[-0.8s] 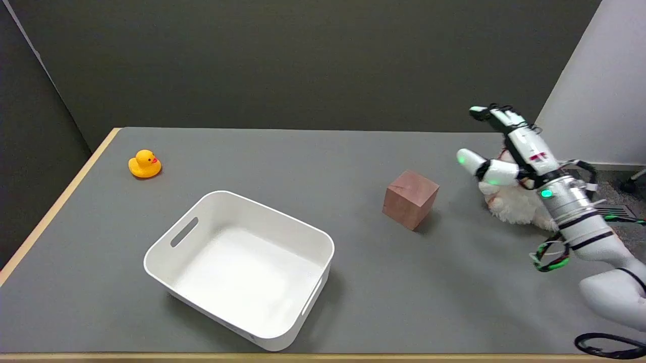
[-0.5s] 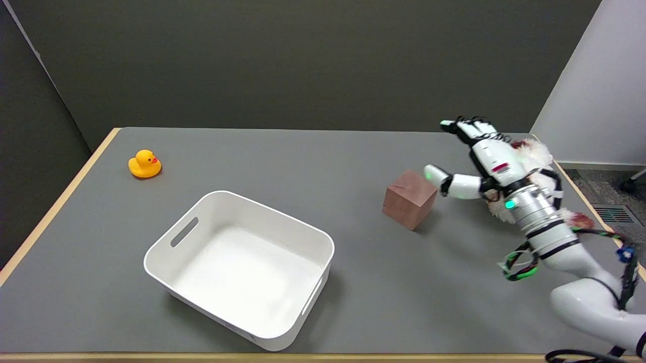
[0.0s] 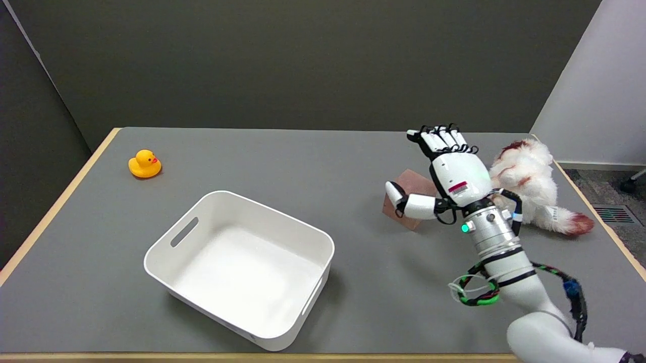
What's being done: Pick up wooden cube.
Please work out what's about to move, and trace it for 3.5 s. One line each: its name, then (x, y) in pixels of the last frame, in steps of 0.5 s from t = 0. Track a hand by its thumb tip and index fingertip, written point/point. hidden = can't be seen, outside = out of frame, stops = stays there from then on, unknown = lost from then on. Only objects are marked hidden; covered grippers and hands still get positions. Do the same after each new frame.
wooden cube: (411, 200) (411, 200) (411, 200) (411, 200) (411, 200) (410, 199) (404, 198) (398, 197)
white robot hand: (389, 186)/(409, 134) (387, 190)/(417, 141) (383, 200)/(426, 147) (385, 204)/(430, 153) (386, 204)/(428, 157) (389, 205)/(420, 166) (382, 208)/(414, 168) (374, 210)/(410, 168)

